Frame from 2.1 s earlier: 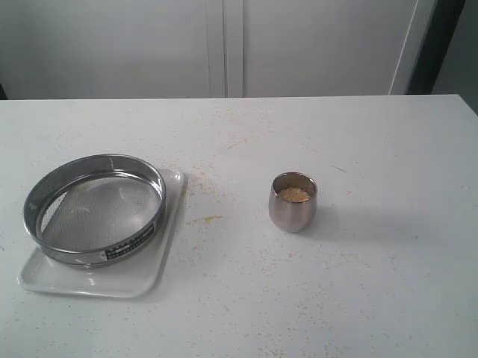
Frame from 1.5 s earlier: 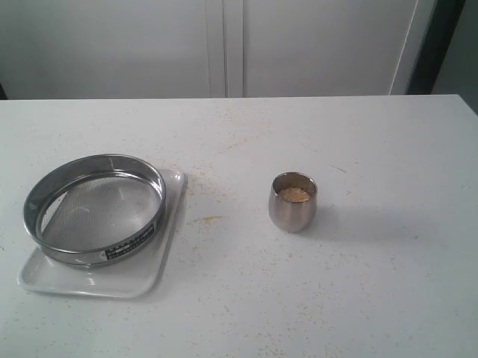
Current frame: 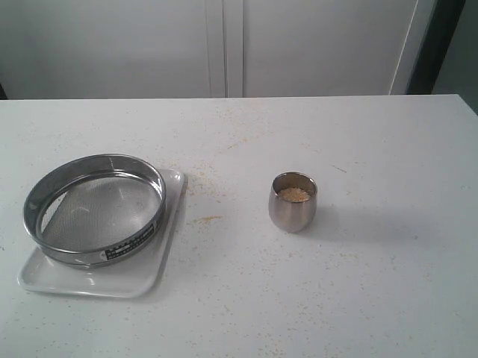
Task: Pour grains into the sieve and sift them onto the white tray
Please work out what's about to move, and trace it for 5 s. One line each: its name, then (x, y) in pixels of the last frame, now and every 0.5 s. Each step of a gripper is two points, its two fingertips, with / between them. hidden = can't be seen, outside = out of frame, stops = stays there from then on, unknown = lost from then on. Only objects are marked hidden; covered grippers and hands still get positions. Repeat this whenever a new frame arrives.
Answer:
robot's right gripper: outside outside (469, 139)/(469, 139) (389, 183)/(389, 183) (363, 222)/(363, 222) (331, 240)/(331, 240) (300, 237)/(341, 214) (289, 230)/(332, 204) (273, 222)/(313, 193) (267, 216)/(305, 186) (265, 220)/(302, 191)

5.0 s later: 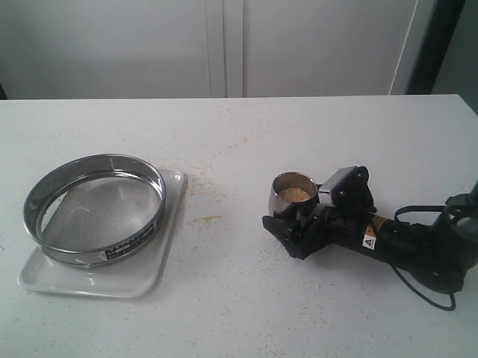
small steel cup: (293, 202) (293, 202) (292, 196) (291, 185) (289, 157) (286, 128) (273, 112) (233, 116) (162, 134) hidden hidden
yellow and white grains: (294, 198) (294, 198) (294, 192) (293, 181) (291, 152) (288, 123) (275, 108) (262, 104) hidden hidden hidden
robot's right gripper: (265, 220)/(302, 191) (264, 217)/(295, 190) (264, 217)/(289, 193) (263, 191)/(290, 170) (263, 143)/(296, 123) (250, 134)/(286, 112) (249, 138)/(284, 116) (203, 127)/(241, 99) (124, 145)/(164, 110) (115, 172)/(148, 131) (137, 169)/(161, 126)

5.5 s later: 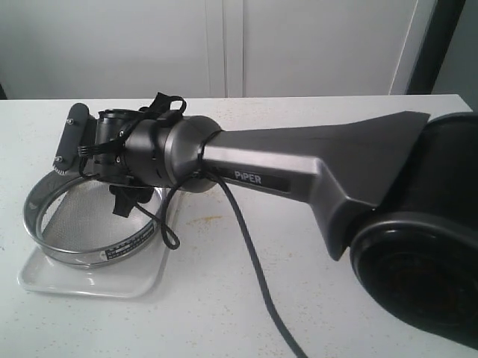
small steel cup: hidden hidden (143, 159) (138, 154) (128, 147) (143, 142) (132, 147) (127, 141) (114, 140) (117, 142) (122, 141)
robot's right gripper: (139, 177)/(157, 132) (153, 188)/(162, 141) (154, 179)/(152, 133) (156, 164)/(147, 118) (143, 160)/(131, 114) (158, 154)/(139, 110) (155, 158)/(125, 117) (149, 151)/(108, 116) (138, 148)/(97, 113) (138, 153)/(96, 119) (147, 148)/(107, 113)

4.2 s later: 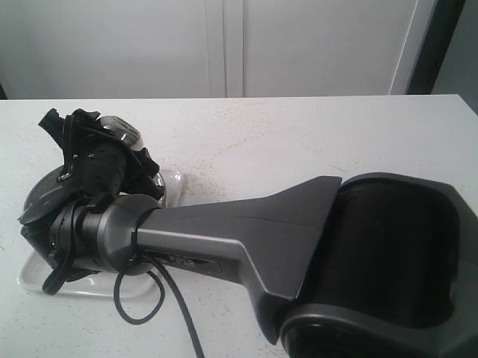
small steel cup: (114, 142) (119, 142) (121, 144) (121, 151) (125, 152) (132, 151) (125, 162) (109, 166) (128, 159) (186, 143) (255, 124)
robot's right gripper: (139, 148)/(96, 115) (141, 151)/(101, 116) (146, 148)/(107, 112) (145, 159)/(107, 123) (152, 160)/(116, 123) (155, 165)/(134, 118) (127, 187)/(145, 139) (97, 202)/(130, 160) (104, 185)/(147, 160) (177, 149)/(220, 131) (250, 141)/(291, 134)

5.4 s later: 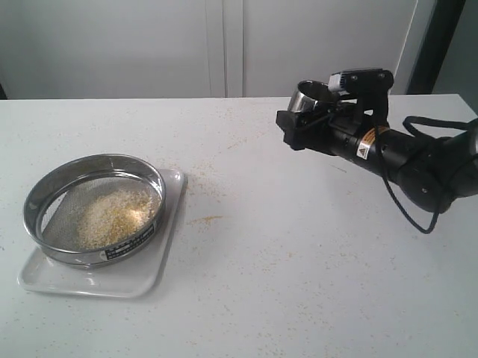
small steel cup: (310, 108) (308, 128) (308, 139) (331, 146) (330, 150) stops
robot's right gripper: (278, 117)/(315, 114) (283, 140)/(318, 135) (282, 146)/(317, 137) (304, 151)/(339, 147) (305, 154)/(339, 147) (307, 155)/(341, 148) (307, 156)/(341, 148) (303, 158)/(345, 148) (303, 137)/(346, 126) (297, 110)/(341, 97) (302, 92)/(332, 84)

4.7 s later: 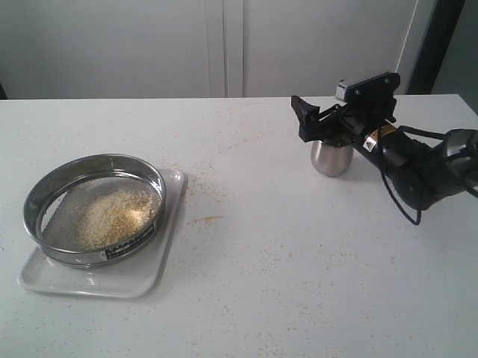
robot's right gripper: (295, 99)/(339, 85) (311, 92)/(329, 88) (355, 86)/(359, 86) (413, 100)/(418, 100) (424, 168)/(424, 168) (400, 185)/(400, 185) (454, 179)/(454, 179) (458, 188)/(458, 188) stops

